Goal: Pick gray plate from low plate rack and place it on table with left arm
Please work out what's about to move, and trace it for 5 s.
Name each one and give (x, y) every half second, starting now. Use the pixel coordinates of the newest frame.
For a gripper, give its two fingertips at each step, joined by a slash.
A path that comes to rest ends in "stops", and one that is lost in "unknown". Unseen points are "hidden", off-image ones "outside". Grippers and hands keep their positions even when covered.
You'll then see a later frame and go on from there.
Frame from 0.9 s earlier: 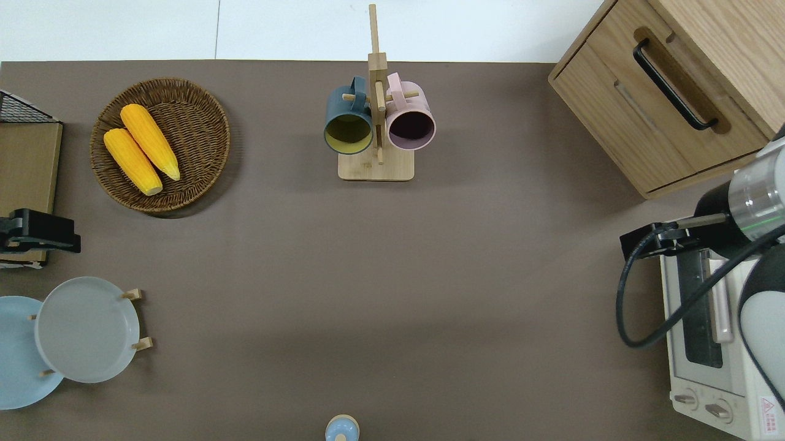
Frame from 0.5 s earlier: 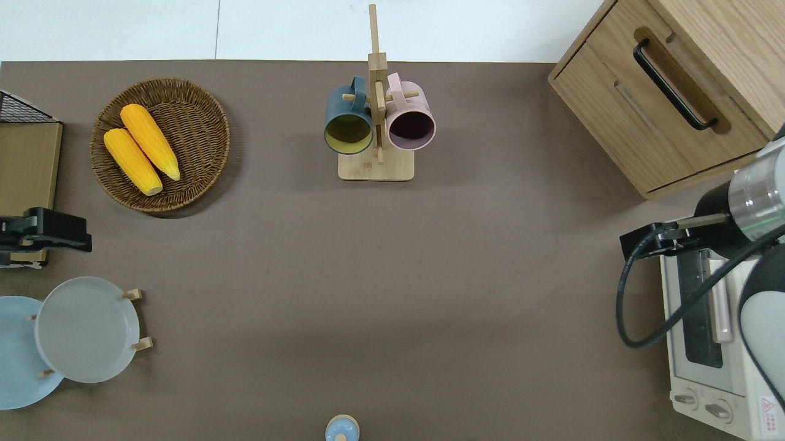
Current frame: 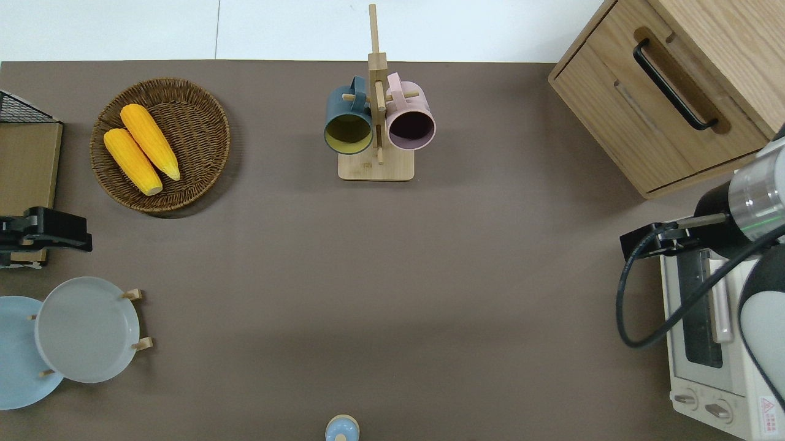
gray plate: (87, 330) (87, 330) (87, 330) (87, 330) (87, 330) (87, 330) (82, 329) (72, 326) (142, 299) (166, 290) (205, 298)
left gripper: (90, 243)/(92, 245) (86, 255)/(83, 261) (83, 267)/(74, 276) (82, 287)/(68, 298) (86, 322)/(71, 332) (54, 331)/(45, 339) (49, 331)/(42, 338) (37, 328)/(30, 336) (99, 308)/(99, 312) (121, 301)/(124, 303) (168, 307)/(168, 310)

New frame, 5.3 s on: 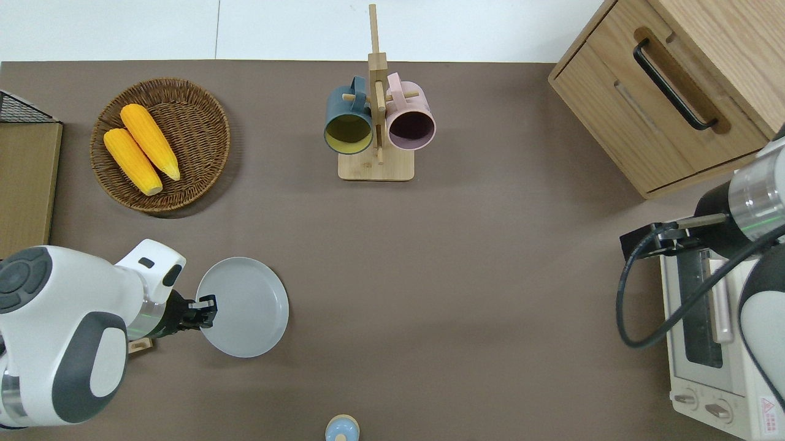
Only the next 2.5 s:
gray plate: (242, 307) (253, 305) (260, 304) stops
left gripper: (212, 314)/(210, 317) (224, 308)/(220, 312) (220, 298)/(215, 302) (193, 279)/(190, 284) (167, 260)/(164, 266) (126, 259)/(125, 265)

